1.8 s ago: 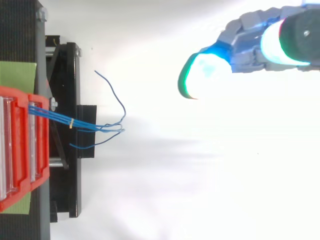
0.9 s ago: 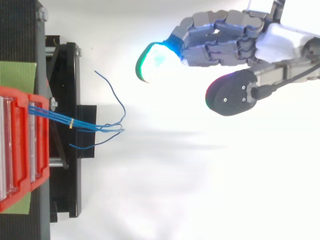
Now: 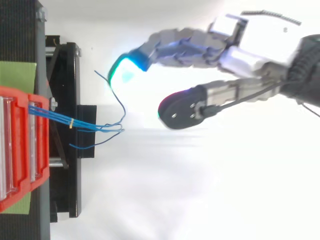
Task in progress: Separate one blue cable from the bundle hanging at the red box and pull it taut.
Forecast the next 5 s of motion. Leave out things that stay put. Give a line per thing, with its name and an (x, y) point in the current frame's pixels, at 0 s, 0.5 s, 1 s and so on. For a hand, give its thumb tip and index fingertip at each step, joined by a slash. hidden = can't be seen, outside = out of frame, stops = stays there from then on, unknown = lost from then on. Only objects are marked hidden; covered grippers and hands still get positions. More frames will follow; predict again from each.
blue cable: (94, 119) (94, 119) (94, 119) (96, 125) (101, 130) (108, 136) (114, 137) (112, 126) (115, 124) stops
blue cable: (87, 129) (87, 129) (87, 129) (89, 136) (95, 138) (104, 140) (111, 141) (109, 129) (112, 128) (114, 127) (115, 126)
blue cable: (86, 126) (86, 126) (86, 126) (87, 133) (93, 138) (101, 143) (107, 145) (107, 135) (109, 134) stops
five-fingered robot hand: (162, 116)/(117, 86) (135, 143)/(96, 112) (121, 158)/(85, 128) (113, 169)/(78, 138) (109, 175)/(84, 149) (107, 181)/(92, 159) (111, 177)/(97, 162) (113, 160)/(105, 152) (120, 169)/(109, 151) (122, 166)/(113, 151) (116, 154)/(113, 151)

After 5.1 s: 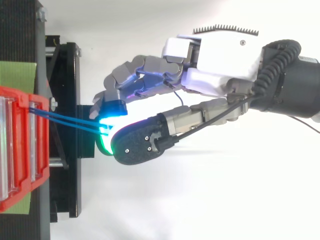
blue cable: (117, 124) (118, 124) (119, 123) (119, 122) (120, 122) (120, 121) (119, 117) (119, 111) (120, 105) (120, 100) (119, 96)
blue cable: (115, 126) (118, 125) (117, 127) (118, 124) (119, 124) (119, 125) (118, 121) (118, 113) (118, 105) (118, 100) (118, 98)
blue cable: (112, 134) (112, 139) (113, 136) (113, 134) (110, 142) (107, 144) (101, 140) (94, 130) (88, 121) (84, 115) (83, 114)
five-fingered robot hand: (114, 151)/(114, 151) (121, 166)/(114, 150) (125, 171)/(117, 151) (118, 154)/(118, 151) (120, 163)/(119, 150) (125, 170)/(120, 149) (136, 176)/(123, 145) (132, 143)/(127, 135) (127, 109)/(130, 125) (125, 92)/(132, 118) (125, 100)/(131, 115)

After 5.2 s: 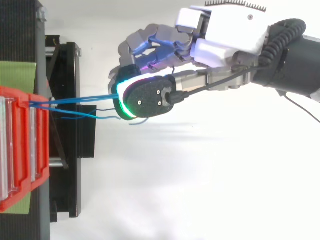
blue cable: (118, 98) (118, 101) (116, 100) (117, 101) (117, 102) (118, 103) (118, 101) (118, 99) (118, 102) (117, 107) (109, 109)
five-fingered robot hand: (125, 103)/(131, 115) (126, 119)/(131, 117) (130, 129)/(131, 117) (129, 125)/(132, 117) (127, 122)/(133, 117) (126, 118)/(134, 116) (126, 106)/(133, 117) (126, 93)/(132, 117) (126, 103)/(132, 117) (126, 118)/(133, 117) (126, 109)/(132, 117)

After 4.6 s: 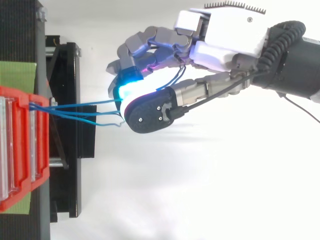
blue cable: (117, 107) (107, 110) (98, 112) (94, 114) (90, 117) (88, 119) stops
five-fingered robot hand: (126, 121)/(133, 117) (125, 106)/(132, 117) (124, 92)/(131, 117) (124, 97)/(131, 117) (125, 107)/(132, 117) (125, 114)/(133, 116) (125, 113)/(136, 114) (126, 113)/(139, 113) (126, 114)/(142, 112) stops

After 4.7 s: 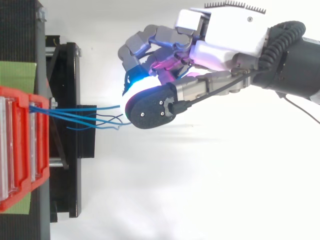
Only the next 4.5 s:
five-fingered robot hand: (127, 116)/(146, 112) (127, 116)/(143, 113) (126, 117)/(140, 115) (125, 117)/(137, 116) (122, 117)/(134, 116) (120, 116)/(132, 116) stops

